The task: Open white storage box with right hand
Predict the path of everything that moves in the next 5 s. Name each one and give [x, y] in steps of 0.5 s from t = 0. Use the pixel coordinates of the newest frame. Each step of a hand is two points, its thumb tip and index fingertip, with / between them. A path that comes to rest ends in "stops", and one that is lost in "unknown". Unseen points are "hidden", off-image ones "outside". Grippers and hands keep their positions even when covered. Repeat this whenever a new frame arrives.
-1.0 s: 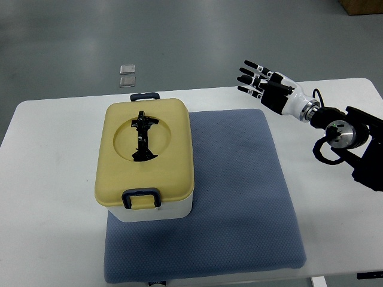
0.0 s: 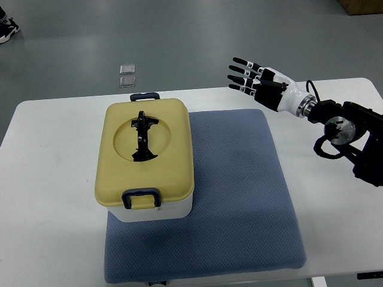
yellow box lid with black handle: [145, 151] [145, 151] [145, 151] [145, 151] [145, 151] [145, 151] [145, 151] [145, 151] [143, 152] [142, 151] [167, 123]
white and black robot hand: [247, 79]/[233, 59] [224, 84]/[199, 57] [201, 90]/[164, 56] [181, 97]/[134, 60] [172, 114]/[122, 90] [163, 131]/[111, 120] [157, 138]/[113, 135] [151, 138]/[125, 140] [149, 135]/[129, 139] [148, 132]/[133, 137] [174, 99]/[159, 101]

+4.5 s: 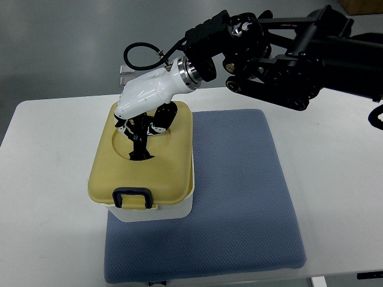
yellow box lid with black handle: [142, 151] [167, 122] [192, 93] [225, 76] [259, 87] [266, 109] [258, 128] [252, 145] [252, 154] stops
white and black robot hand: [148, 132]/[133, 137] [174, 98]/[159, 100] [201, 65]/[186, 64] [238, 46]/[222, 43] [275, 59]/[260, 56] [282, 84]/[267, 82] [274, 105]/[259, 103] [268, 124]/[248, 121] [268, 131]/[231, 121] [256, 121]/[217, 98] [238, 96]/[216, 58]

